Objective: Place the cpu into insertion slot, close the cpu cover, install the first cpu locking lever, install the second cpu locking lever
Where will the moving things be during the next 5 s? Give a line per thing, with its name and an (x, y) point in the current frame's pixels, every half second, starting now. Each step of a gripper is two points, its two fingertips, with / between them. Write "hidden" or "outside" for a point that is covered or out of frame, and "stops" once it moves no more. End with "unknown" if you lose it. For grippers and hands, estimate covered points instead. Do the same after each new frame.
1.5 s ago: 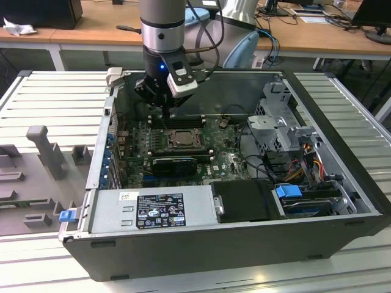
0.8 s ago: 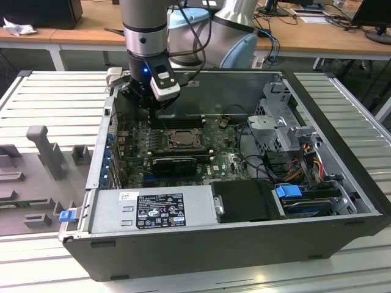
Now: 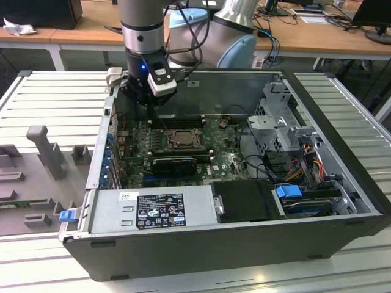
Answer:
metal cpu locking lever: (164, 125) (165, 124) (166, 124) (166, 123) (167, 123) (171, 123) (175, 123) (179, 124) stops
gripper: (151, 118)/(151, 118) (151, 117)/(151, 117) (153, 117)/(152, 117) (156, 117)/(155, 117) (161, 117)/(160, 117) (166, 117)/(166, 117) (171, 117)/(171, 117) (177, 116)/(176, 116) (178, 114)/(178, 114) (180, 117)/(180, 117) (185, 122)/(184, 122)

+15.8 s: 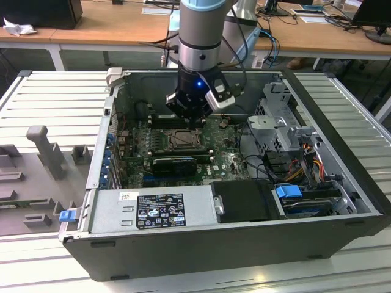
gripper: (192, 129)/(192, 129) (193, 136)/(193, 136) (190, 141)/(190, 141) (186, 143)/(185, 143) (181, 144)/(181, 144) (178, 146)/(177, 146) (177, 148)/(176, 148) (174, 148)/(173, 148) (171, 148)/(170, 148) stops

